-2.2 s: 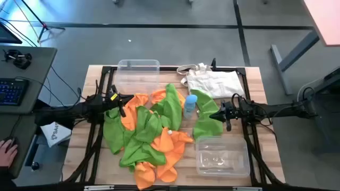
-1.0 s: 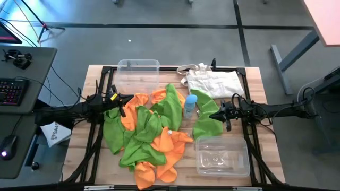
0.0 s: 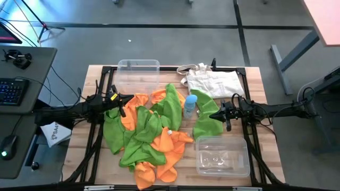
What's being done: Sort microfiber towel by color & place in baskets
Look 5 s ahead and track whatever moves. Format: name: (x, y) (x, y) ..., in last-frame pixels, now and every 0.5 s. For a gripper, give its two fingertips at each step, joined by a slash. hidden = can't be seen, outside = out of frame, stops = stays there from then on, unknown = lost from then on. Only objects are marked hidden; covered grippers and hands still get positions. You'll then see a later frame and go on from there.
green microfiber towel: (207, 116) (207, 116) (207, 116) (207, 116) (207, 116) (207, 116) (207, 116) (208, 115) (209, 115) (214, 110) (226, 102)
robot's right gripper: (209, 117)/(209, 117) (209, 117)/(209, 117) (209, 110)/(209, 110) (217, 85)/(217, 85) (219, 86)/(220, 86) (214, 98)/(219, 94) (211, 111)/(215, 107) (212, 116)/(216, 112) (214, 115)/(214, 115) (218, 107)/(219, 107) (228, 92)/(228, 92)

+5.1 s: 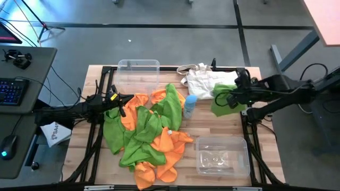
green microfiber towel: (228, 100) (224, 122) (219, 144) (224, 155) (222, 157) (219, 157) stops
robot's left gripper: (134, 96)/(134, 96) (134, 96)/(134, 96) (134, 96)/(134, 96) (134, 96)/(134, 96) (134, 96)/(134, 96) (134, 96)/(134, 96) (134, 96)/(134, 96) (134, 96)/(134, 96) (132, 92)/(132, 92) (133, 94)/(133, 94) (129, 108)/(129, 108)
robot's right gripper: (230, 92)/(230, 92) (219, 111)/(219, 111) (225, 148)/(225, 148) (232, 152)/(232, 152) (225, 151)/(225, 151) (218, 152)/(219, 151) (222, 154)/(225, 149) (218, 120)/(220, 117) (213, 106)/(214, 105) (213, 95)/(214, 95) (217, 96)/(218, 95)

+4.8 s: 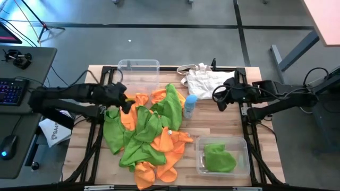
orange microfiber towel: (132, 109) (132, 109) (132, 109) (132, 109) (133, 109) (133, 109) (133, 109) (134, 106) (129, 93) (125, 72) (132, 65)
robot's left gripper: (134, 102)/(134, 102) (129, 111)/(129, 111) (124, 114)/(129, 115) (119, 115)/(124, 115) (125, 117)/(129, 117) (126, 112)/(128, 112) (126, 115)/(128, 115) (128, 106)/(128, 106) (120, 74)/(120, 74) (113, 37)/(113, 37) (120, 28)/(120, 28)

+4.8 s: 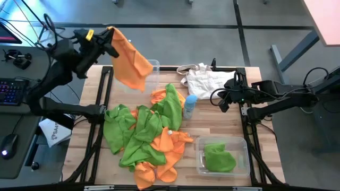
orange microfiber towel: (130, 62) (135, 69) (140, 75) (141, 78) stops
robot's left gripper: (113, 27)/(113, 27) (127, 46)/(127, 46) (137, 55)/(137, 55) (142, 69)/(142, 69) (140, 68)/(144, 69) (132, 67)/(136, 69) (137, 87)/(139, 90) (132, 92)/(135, 95) (133, 96)/(135, 99) (133, 100)/(135, 103) (132, 103)/(134, 107)
robot's right gripper: (218, 94)/(219, 93) (218, 94)/(219, 93) (218, 94)/(219, 93) (218, 94)/(219, 93) (218, 94)/(219, 93) (218, 94)/(219, 93) (204, 99)/(204, 99) (184, 103)/(184, 103) (177, 104)/(177, 104) (176, 121)/(176, 121) (168, 128)/(168, 128)

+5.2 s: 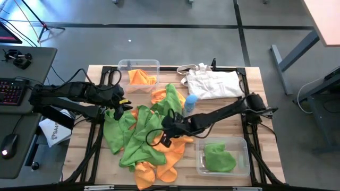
green microfiber towel: (149, 125) (149, 125) (149, 125) (149, 125) (148, 124) (149, 122) (158, 114) (179, 125) (197, 137) (208, 152) (216, 155)
robot's right gripper: (162, 129)/(162, 129) (156, 133)/(157, 131) (155, 130)/(158, 122) (155, 132)/(157, 124) (157, 129)/(157, 128) (152, 124)/(153, 124) (163, 117)/(163, 117) (191, 119)/(191, 119) (211, 132)/(211, 132) (223, 148)/(223, 148) (244, 144)/(244, 144)

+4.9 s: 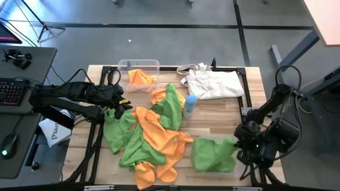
green microfiber towel: (214, 154) (224, 156) (219, 156) (216, 158) stops
robot's left gripper: (131, 103)/(132, 107) (130, 101)/(133, 104) (130, 100)/(133, 104) (131, 100)/(133, 104) (131, 102)/(132, 106) (131, 102)/(132, 106) (131, 102)/(132, 106) (131, 102)/(132, 106) (130, 102)/(133, 105) (131, 102)/(134, 105) (140, 109)/(142, 112)
robot's right gripper: (236, 145)/(236, 145) (255, 146)/(255, 146) (224, 139)/(224, 139) (218, 152)/(218, 152) (219, 153)/(219, 153) (215, 157)/(215, 157) (216, 156)/(217, 156) (216, 155)/(220, 153) (213, 135)/(215, 133) (211, 128)/(211, 128) (212, 126)/(212, 126)

